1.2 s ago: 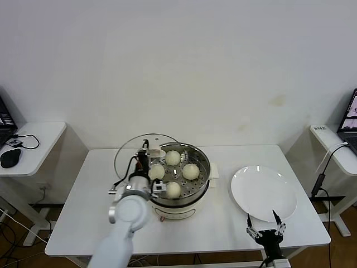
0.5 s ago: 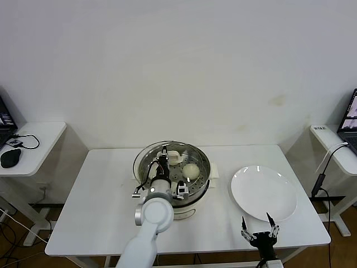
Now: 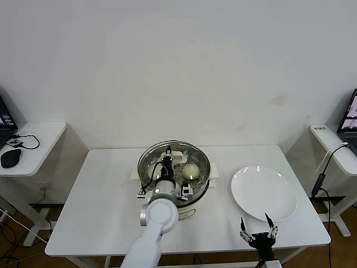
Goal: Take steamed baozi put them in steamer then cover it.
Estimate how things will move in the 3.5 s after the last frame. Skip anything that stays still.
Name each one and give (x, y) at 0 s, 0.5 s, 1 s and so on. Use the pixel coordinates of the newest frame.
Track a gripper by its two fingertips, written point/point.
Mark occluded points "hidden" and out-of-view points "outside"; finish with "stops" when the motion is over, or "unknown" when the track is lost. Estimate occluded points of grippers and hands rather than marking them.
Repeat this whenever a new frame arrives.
robot's left gripper: (170, 138)/(170, 140) (171, 140)/(172, 141) (171, 140)/(172, 142) (172, 136)/(173, 145) (167, 137)/(173, 154) (134, 156)/(154, 169) (91, 195)/(118, 196) (79, 218)/(105, 215)
robot's right gripper: (272, 207)/(249, 209) (271, 207)/(248, 210) (271, 207)/(247, 210) (270, 208)/(247, 211) (271, 209)/(247, 212) (269, 208)/(244, 212) (278, 209)/(253, 214) (278, 212)/(253, 217)

